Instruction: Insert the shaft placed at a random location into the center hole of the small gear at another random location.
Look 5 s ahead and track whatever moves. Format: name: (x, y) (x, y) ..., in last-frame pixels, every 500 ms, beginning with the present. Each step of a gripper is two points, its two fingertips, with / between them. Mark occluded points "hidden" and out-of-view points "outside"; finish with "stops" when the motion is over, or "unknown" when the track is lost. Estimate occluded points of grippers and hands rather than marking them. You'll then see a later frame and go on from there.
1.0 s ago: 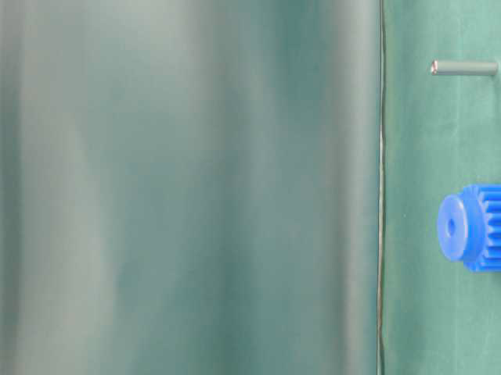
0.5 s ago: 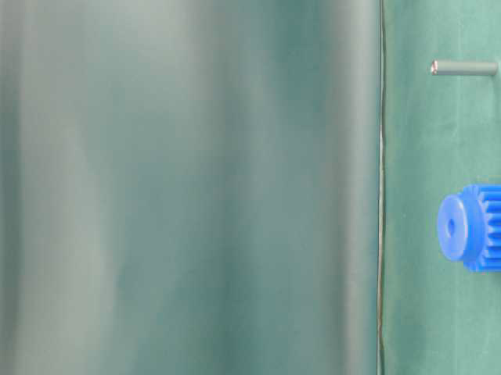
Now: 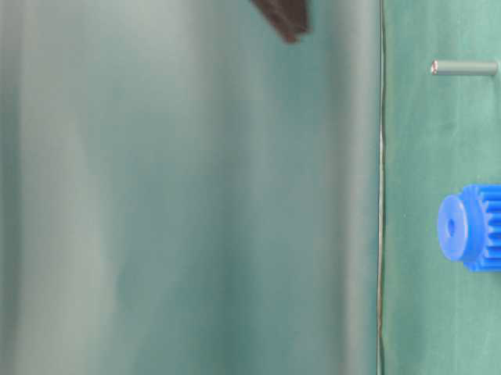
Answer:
silver metal shaft: (464, 68) (464, 68) (464, 68) (462, 68) (434, 71) (401, 80) (400, 114) (400, 172) (400, 228) (416, 228) (422, 228)
black robot gripper: (302, 30)/(292, 40) (385, 56)/(366, 59) (446, 77)/(426, 74) (432, 79)/(426, 77) (402, 83)/(397, 81) (368, 91)/(365, 89) (366, 126)/(363, 123) (366, 184)/(363, 181) (366, 241)/(363, 238) (383, 244)/(379, 240) (389, 245)/(385, 241)

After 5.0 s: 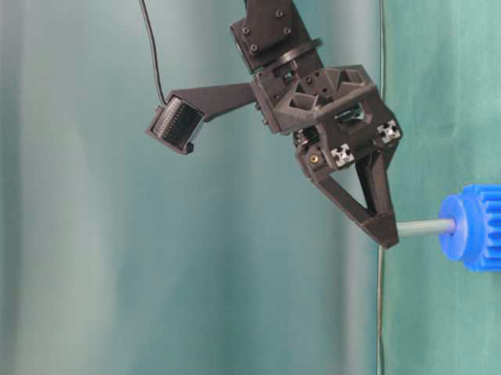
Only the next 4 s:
silver metal shaft: (422, 228) (410, 230) (416, 231) (415, 232) (404, 231) (429, 228) (466, 227) (473, 227) (473, 227)
black robot gripper: (390, 245)/(385, 241) (376, 245)/(372, 241) (384, 246)/(379, 242) (383, 246)/(378, 242) (371, 245)/(367, 241) (398, 243)/(392, 239) (437, 241)/(431, 237) (445, 241)/(438, 237) (432, 248)/(415, 235)

